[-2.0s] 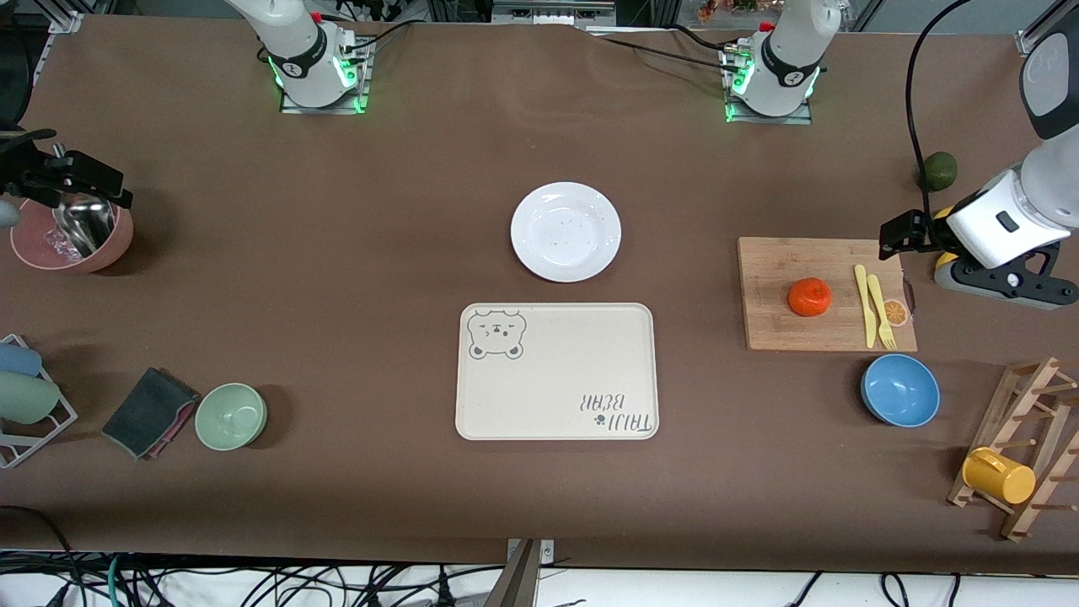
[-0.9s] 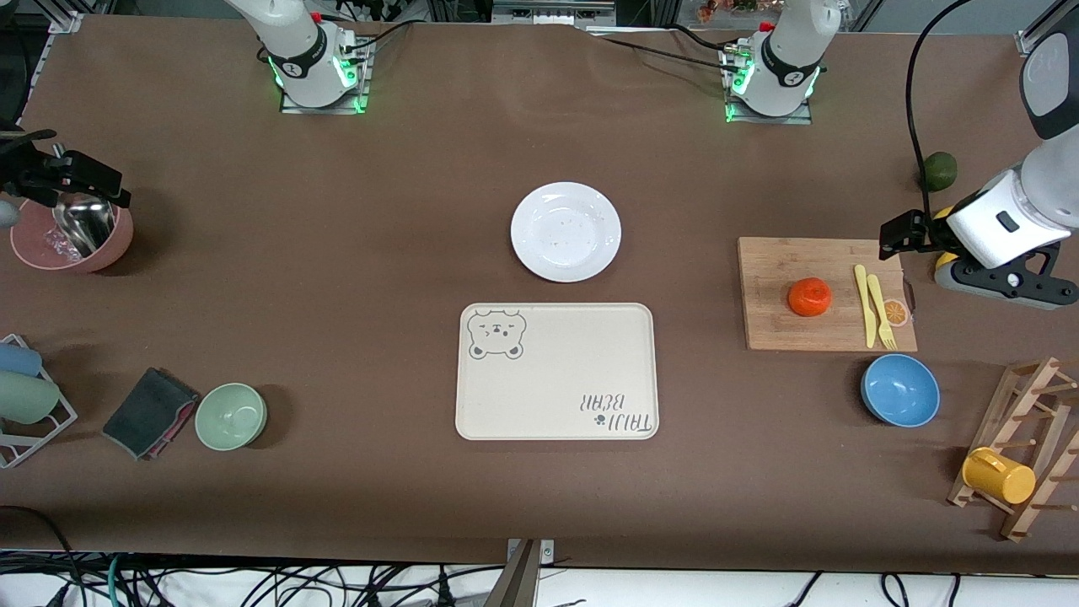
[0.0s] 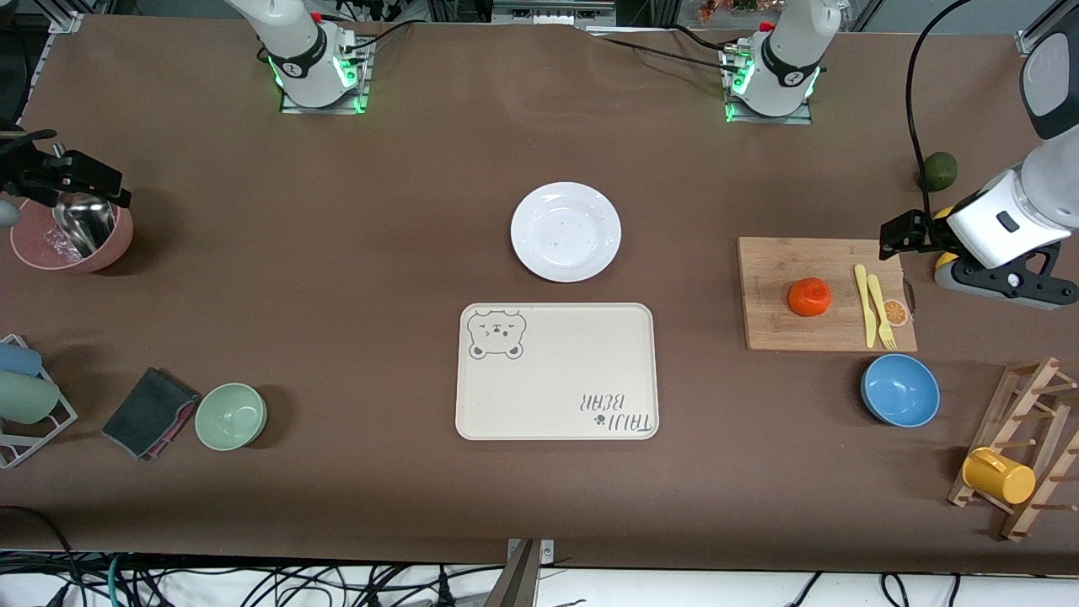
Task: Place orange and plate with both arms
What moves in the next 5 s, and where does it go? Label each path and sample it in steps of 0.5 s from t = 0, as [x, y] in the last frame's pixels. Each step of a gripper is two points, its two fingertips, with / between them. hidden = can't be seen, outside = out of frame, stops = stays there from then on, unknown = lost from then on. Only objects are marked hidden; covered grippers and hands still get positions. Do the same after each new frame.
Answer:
robot's left gripper: [884, 253]/[949, 267] [884, 253]/[949, 267] [884, 253]/[949, 267] [884, 253]/[949, 267] [881, 256]/[945, 270] [881, 256]/[944, 270] [882, 256]/[946, 270] [874, 277]/[929, 287] [830, 298]/[880, 307] [806, 300]/[852, 300] [793, 304]/[837, 303]

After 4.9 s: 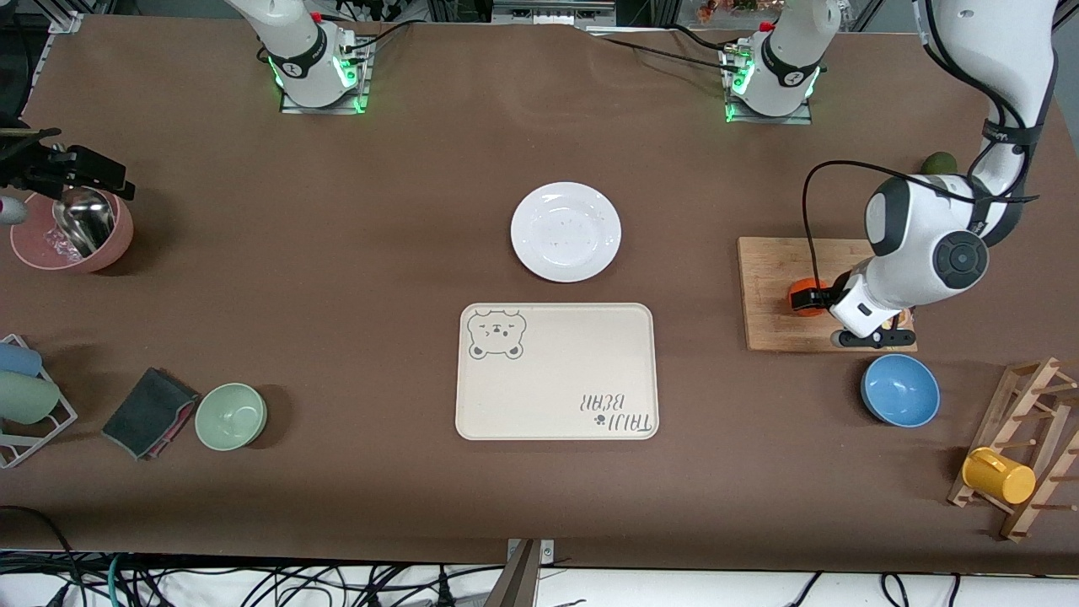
orange: [809, 297] [809, 297] [809, 297] [759, 289] [706, 280] [671, 268] hidden hidden [560, 226] stops
robot's left gripper: [796, 305]/[840, 304] [790, 302]/[833, 301] [786, 299]/[828, 297] [790, 300]/[823, 299] [724, 303]/[759, 297] [619, 258]/[652, 247] [556, 233]/[587, 221] [544, 234]/[575, 223] [547, 249]/[587, 232] [652, 313]/[695, 288] [779, 339]/[828, 324]
robot's right gripper: [64, 192]/[129, 193] [62, 192]/[128, 193] [62, 189]/[127, 190] [62, 189]/[127, 190] [62, 189]/[127, 190] [62, 189]/[127, 190] [62, 189]/[127, 190] [62, 189]/[127, 190] [62, 189]/[128, 189] [101, 164]/[164, 161] [181, 158]/[233, 148]

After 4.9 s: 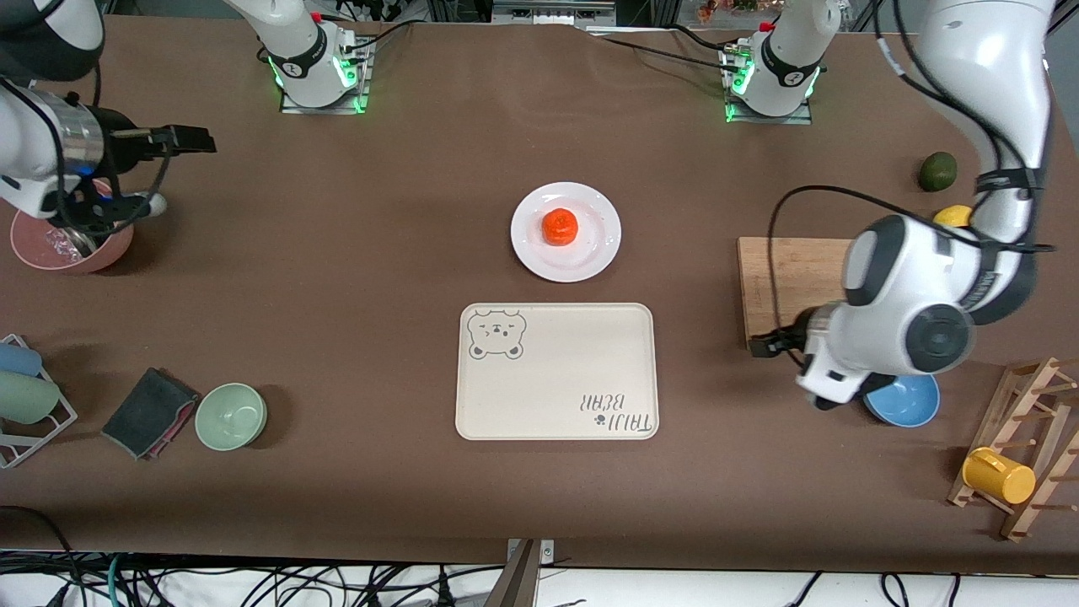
orange: [560, 226] [560, 226] [560, 226] [560, 226] [560, 226] [560, 226] [560, 226] [560, 226] [561, 228] [562, 231] [561, 264]
white plate: [565, 231] [565, 231] [565, 231] [565, 231] [565, 231] [565, 231] [565, 231] [565, 231] [566, 234] [568, 238] [567, 272]
robot's left gripper: [758, 339]/[805, 321] [827, 324]/[879, 318] [880, 294]/[940, 288] [888, 251]/[953, 261] [898, 247]/[964, 256] stops
robot's right gripper: [157, 153]/[214, 145] [256, 179]/[295, 168] [368, 247]/[392, 246] [485, 278]/[502, 278] [508, 268]/[526, 259] [510, 265]/[533, 252] [510, 256]/[529, 244] [517, 250]/[527, 243] [524, 247]/[526, 246] [528, 249]/[530, 248] [519, 269]/[520, 268]

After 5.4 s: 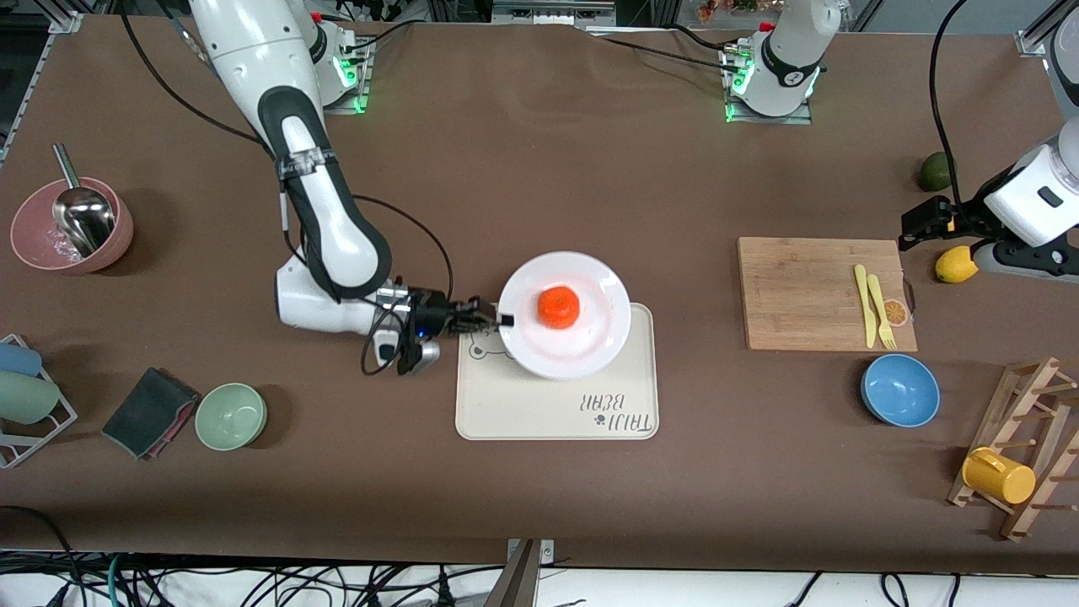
orange: [558, 307] [556, 361] [561, 368] [564, 366] stops
white plate: [565, 315] [561, 370] [566, 376] [568, 373] stops
robot's right gripper: [512, 320]/[513, 320] [505, 381]/[506, 381] [521, 371]/[523, 370] [502, 375]/[520, 366] [457, 379]/[494, 360] [371, 388]/[416, 366] [273, 391]/[329, 367] [205, 338]/[267, 319] [172, 314]/[237, 299] [156, 292]/[220, 279] [154, 255]/[217, 251]

